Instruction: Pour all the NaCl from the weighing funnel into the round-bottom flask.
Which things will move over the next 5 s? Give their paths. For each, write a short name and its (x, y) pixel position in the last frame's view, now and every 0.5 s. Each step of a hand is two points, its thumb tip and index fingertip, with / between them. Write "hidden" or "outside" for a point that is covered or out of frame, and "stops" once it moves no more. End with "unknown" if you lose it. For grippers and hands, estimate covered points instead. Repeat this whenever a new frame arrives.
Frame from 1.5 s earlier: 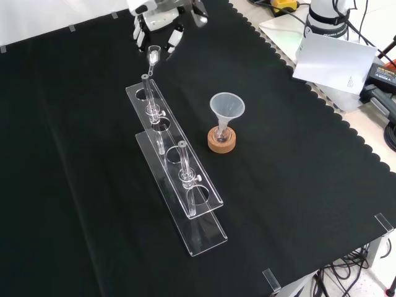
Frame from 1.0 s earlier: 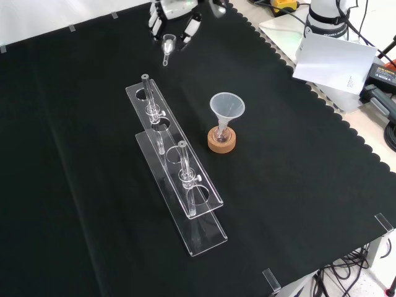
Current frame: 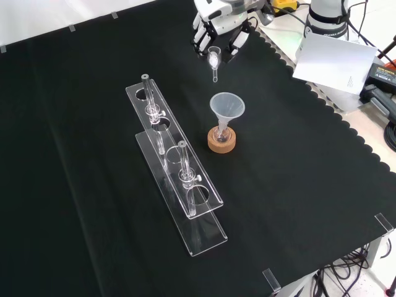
clear glass weighing funnel: (214, 61) (217, 63) (219, 65) (222, 67) (222, 68) (222, 69) (222, 70) (223, 71) stops
five-fingered robot hand: (226, 59)/(201, 54) (228, 61)/(204, 57) (230, 63)/(206, 59) (232, 64)/(209, 61) (232, 65)/(209, 62) (232, 65)/(209, 63) (233, 65)/(209, 64) (233, 67)/(210, 65) stops

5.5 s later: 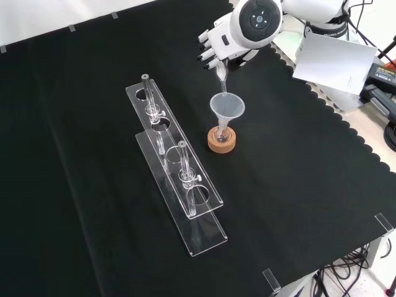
clear glass weighing funnel: (222, 73) (222, 64) (220, 66) (220, 70) (221, 71) (226, 78) (226, 79) (228, 82) (226, 80) (224, 79) (222, 78)
five-fingered robot hand: (231, 67)/(208, 67) (233, 59)/(209, 58) (230, 59)/(206, 59) (230, 63)/(206, 66) (231, 64)/(207, 65) (235, 71)/(212, 72) (235, 72)/(212, 74) (236, 73)/(213, 76) (235, 72)/(211, 74) (233, 70)/(210, 73) (232, 69)/(209, 72)

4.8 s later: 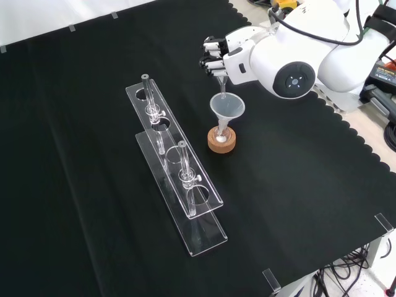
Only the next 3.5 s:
clear glass weighing funnel: (222, 78) (222, 77) (223, 76) (223, 75) (222, 74) (222, 72) (217, 65) (209, 50)
five-fingered robot hand: (232, 69)/(209, 72) (232, 69)/(210, 72) (233, 67)/(211, 71) (233, 67)/(212, 71) (232, 66)/(211, 70) (231, 63)/(209, 67) (227, 56)/(204, 56) (221, 45)/(196, 41)

